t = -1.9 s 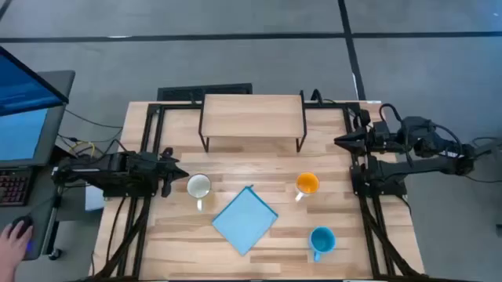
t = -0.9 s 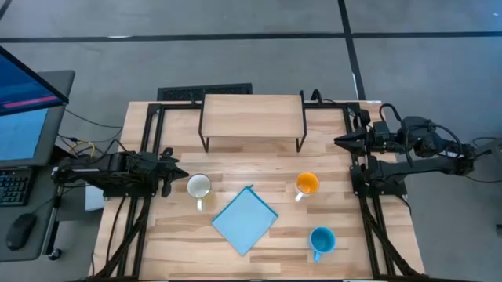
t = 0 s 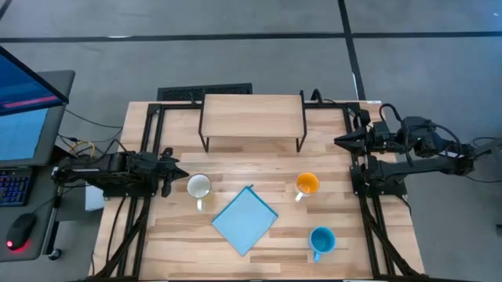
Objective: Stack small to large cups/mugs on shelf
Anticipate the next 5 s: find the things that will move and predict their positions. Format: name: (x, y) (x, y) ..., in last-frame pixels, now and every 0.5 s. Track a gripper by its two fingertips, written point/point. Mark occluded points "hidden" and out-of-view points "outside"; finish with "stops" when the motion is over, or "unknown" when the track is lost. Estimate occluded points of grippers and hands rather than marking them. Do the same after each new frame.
robot's left gripper: (189, 175)/(189, 175) (189, 175)/(189, 175) (194, 163)/(194, 163) (188, 146)/(188, 146) (186, 139)/(186, 139) (186, 139)/(186, 139) (189, 142)/(189, 142) stops
robot's right gripper: (334, 143)/(334, 139) (334, 143)/(334, 139) (334, 143)/(334, 139) (334, 143)/(334, 139) (337, 148)/(336, 144) (338, 147)/(337, 144) (324, 151)/(324, 148) (321, 152)/(321, 149) (321, 152)/(321, 149) (321, 147)/(322, 145) (327, 134)/(328, 131)

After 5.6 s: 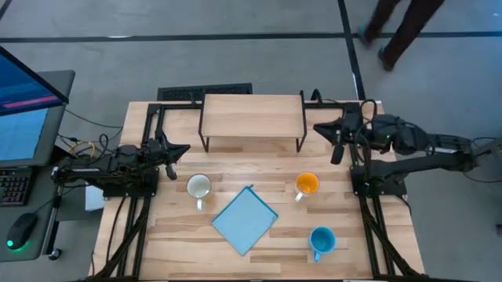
robot's right gripper: (313, 128)/(314, 125) (311, 119)/(312, 116) (304, 134)/(305, 131) (311, 183)/(311, 181) (330, 219)/(330, 216) (334, 235)/(334, 231) (329, 238)/(330, 229) (322, 236)/(323, 226) (322, 237)/(324, 230) stops

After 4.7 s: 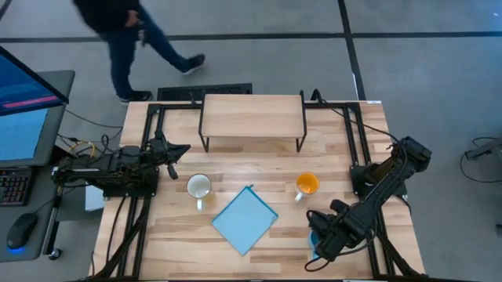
blue mug: (322, 242) (322, 242) (322, 242) (321, 242) (321, 241) (320, 243) (322, 241) (322, 229) (313, 191) (298, 134) (291, 105)
robot's right gripper: (324, 236)/(326, 229) (322, 236)/(326, 230) (325, 231)/(328, 225) (324, 233)/(326, 226) (323, 233)/(325, 227) (323, 234)/(324, 229) (324, 233)/(325, 232) (326, 222)/(326, 221) (315, 177)/(315, 175) (302, 115)/(302, 114) (298, 93)/(298, 92)

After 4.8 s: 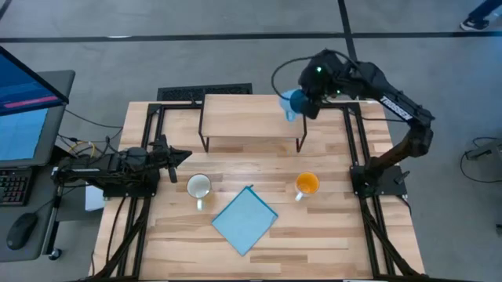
blue mug: (293, 103) (288, 109) (285, 109) (285, 111) (286, 113) (288, 114) (286, 114) stops
robot's right gripper: (302, 91)/(302, 90) (291, 97)/(291, 96) (287, 98)/(287, 97) (287, 100)/(287, 99) (287, 100)/(287, 99) (288, 104)/(289, 104) (288, 107)/(289, 102) (285, 103)/(285, 98) (282, 101)/(282, 96) (277, 103)/(278, 98) (277, 103)/(277, 98)

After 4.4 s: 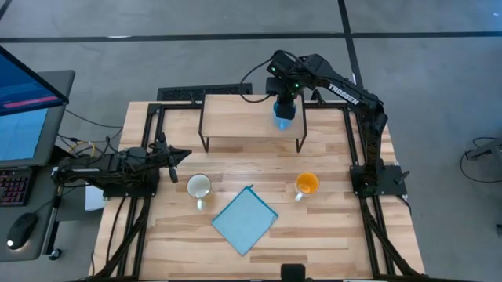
robot's right gripper: (278, 103)/(278, 98) (277, 103)/(277, 98) (274, 104)/(274, 99) (278, 105)/(278, 100) (279, 93)/(280, 87) (284, 116)/(286, 112) (293, 147)/(296, 143) (314, 163)/(318, 160) (312, 172)/(316, 168) (310, 171)/(316, 165) (306, 171)/(314, 162)

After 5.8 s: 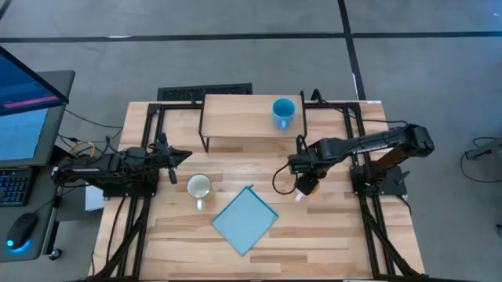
yellow and white mug: (307, 186) (307, 186) (307, 186) (306, 185) (304, 184) (301, 179) (291, 157) (277, 118) (265, 82) (251, 80) (253, 91)
robot's right gripper: (309, 180)/(314, 173) (306, 176)/(310, 170) (310, 179)/(314, 173) (307, 178)/(310, 173) (308, 176)/(309, 175) (308, 172)/(308, 171) (299, 148)/(299, 147) (287, 104)/(287, 103) (279, 73)/(279, 72) (260, 68)/(260, 67) (260, 80)/(261, 79)

